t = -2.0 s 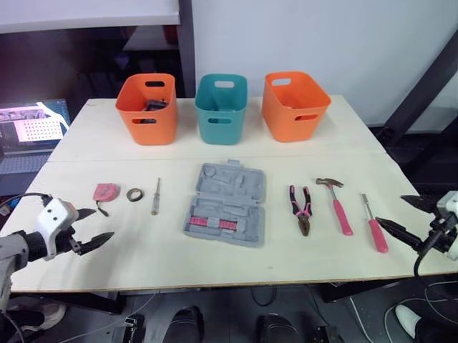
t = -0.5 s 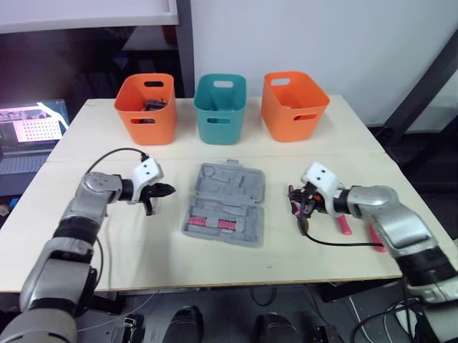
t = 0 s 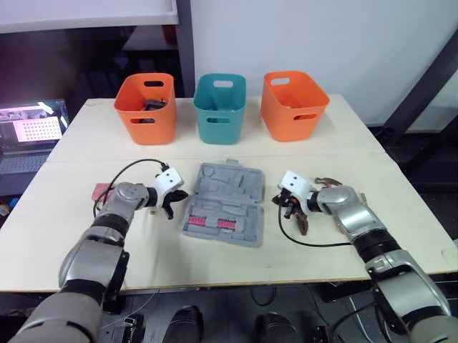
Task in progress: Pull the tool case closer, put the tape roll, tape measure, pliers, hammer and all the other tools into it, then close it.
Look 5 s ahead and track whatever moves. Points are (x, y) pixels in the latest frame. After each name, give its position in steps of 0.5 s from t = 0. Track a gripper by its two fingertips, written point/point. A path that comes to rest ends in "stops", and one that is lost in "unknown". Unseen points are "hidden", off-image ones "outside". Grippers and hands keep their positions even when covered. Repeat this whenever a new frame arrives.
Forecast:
grey plastic tool case: (225, 204) (226, 205) (226, 209) (226, 215) (230, 220) (230, 226) (228, 233) (225, 240) (225, 247) (226, 251) (226, 251)
left gripper: (188, 194)/(188, 196) (196, 195)/(196, 197) (198, 199)/(198, 200) (197, 205)/(197, 207) (200, 209)/(200, 211) (198, 216)/(198, 218) (195, 225)/(195, 227) (191, 233)/(191, 235) (189, 241)/(189, 243) (184, 243)/(184, 244) (157, 231)/(162, 240)
right gripper: (272, 199)/(272, 201) (261, 203)/(261, 205) (257, 205)/(257, 207) (256, 211)/(256, 212) (259, 214)/(259, 215) (259, 220)/(259, 221) (258, 226)/(258, 228) (257, 233)/(257, 234) (255, 237)/(255, 238) (261, 238)/(261, 240) (294, 227)/(289, 235)

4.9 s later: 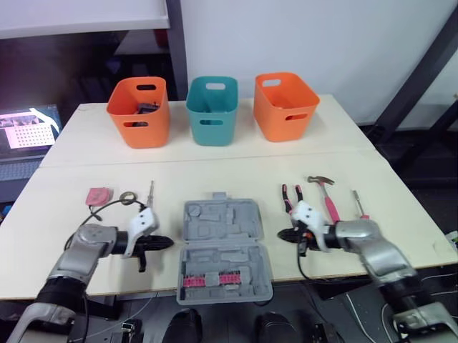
black tape roll: (132, 195) (132, 195) (132, 195) (132, 195) (132, 195) (132, 195) (132, 195) (132, 195) (132, 195) (134, 194) (158, 181)
left gripper: (174, 242)/(174, 244) (114, 211)/(131, 231) (82, 213)/(104, 229) (98, 219)/(122, 237) (94, 237)/(126, 244) (94, 231)/(133, 231) (107, 207)/(140, 209) (120, 184)/(147, 187) (130, 188)/(149, 193) (136, 189)/(145, 193) (162, 179)/(165, 183)
right gripper: (278, 233)/(278, 236) (337, 215)/(319, 232) (368, 216)/(345, 230) (318, 197)/(301, 218) (269, 170)/(259, 198) (263, 169)/(258, 201) (268, 170)/(259, 199) (273, 170)/(260, 197) (275, 169)/(261, 197) (275, 170)/(261, 197) (275, 174)/(262, 202)

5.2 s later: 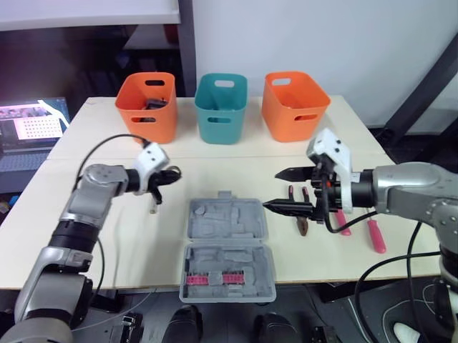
black tape roll: (173, 172) (198, 204) (199, 208) stops
left gripper: (178, 172)/(180, 176) (202, 204)/(203, 209) (203, 207)/(204, 212) (201, 203)/(203, 211) (200, 200)/(203, 211) (200, 199)/(203, 211) (202, 203)/(204, 212) (204, 207)/(205, 213) (189, 201)/(194, 210) (169, 192)/(179, 205) (150, 183)/(164, 201)
right gripper: (274, 177)/(262, 204) (276, 182)/(262, 209) (276, 182)/(262, 210) (276, 184)/(262, 211) (277, 186)/(262, 213) (277, 186)/(263, 214) (277, 186)/(263, 213) (277, 186)/(263, 213) (296, 191)/(279, 215) (320, 198)/(300, 218) (344, 205)/(321, 220)

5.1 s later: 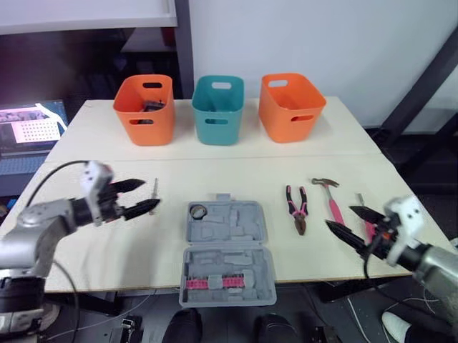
pink tape measure: hidden hidden hidden (104, 193) (104, 193) (104, 193) (105, 192) (110, 200) (121, 222) (119, 242) (116, 249)
left gripper: (146, 182)/(161, 200) (186, 182)/(194, 210) (186, 186)/(193, 216) (140, 193)/(156, 213) (75, 209)/(105, 212) (70, 207)/(100, 206) (92, 201)/(107, 202) (103, 212)/(107, 212) (114, 237)/(117, 238) (116, 255)/(119, 257) (112, 263)/(114, 264)
right gripper: (348, 207)/(325, 221) (315, 206)/(296, 216) (305, 209)/(287, 216) (277, 186)/(262, 206) (252, 183)/(247, 215) (251, 183)/(248, 217) (261, 177)/(254, 209) (264, 177)/(256, 208) (258, 180)/(250, 211) (250, 183)/(243, 213) (245, 186)/(240, 218)

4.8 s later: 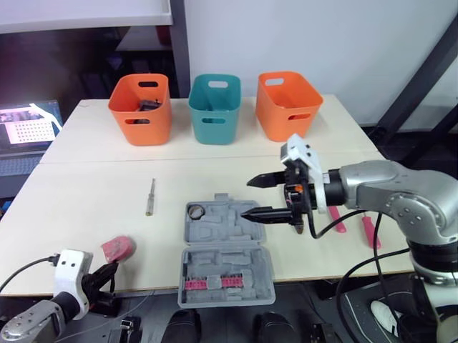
pink tape measure: (117, 249) (114, 250) (112, 253) (112, 253) (112, 253) (128, 242) (167, 210) (215, 217) (220, 218) (252, 228) (279, 248)
left gripper: (115, 262)/(118, 264) (106, 264)/(109, 265) (89, 245)/(110, 264) (103, 238)/(111, 265) (117, 239)/(115, 269) (130, 230)/(129, 257) (170, 198)/(168, 224) (216, 203)/(216, 232) (221, 204)/(221, 233) (209, 209)/(210, 245) (192, 227)/(195, 265)
right gripper: (246, 184)/(240, 215) (243, 189)/(240, 222) (245, 191)/(242, 224) (246, 199)/(244, 235) (248, 202)/(246, 239) (250, 200)/(245, 231) (248, 197)/(238, 213) (218, 205)/(219, 207) (222, 218)/(219, 214) (254, 226)/(252, 224) (280, 246)/(278, 243)

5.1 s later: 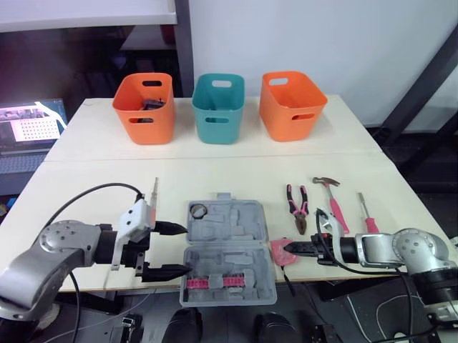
pink tape measure: (284, 252) (288, 252) (288, 252) (288, 249) (288, 246) (290, 242) (292, 238) (291, 243) stops
left gripper: (189, 231)/(192, 269) (187, 219)/(190, 256) (181, 218)/(185, 253) (178, 221)/(183, 256) (177, 222)/(182, 257) (178, 220)/(183, 255) (180, 219)/(185, 253) (179, 220)/(183, 254) (178, 221)/(182, 254) (176, 221)/(181, 254) (173, 221)/(179, 253)
right gripper: (285, 249)/(283, 247) (296, 244)/(293, 245) (306, 219)/(301, 254) (293, 229)/(293, 262) (285, 234)/(288, 263) (285, 231)/(288, 255) (285, 229)/(288, 247) (290, 229)/(291, 262) (292, 228)/(296, 263) (289, 229)/(294, 259) (286, 232)/(289, 257)

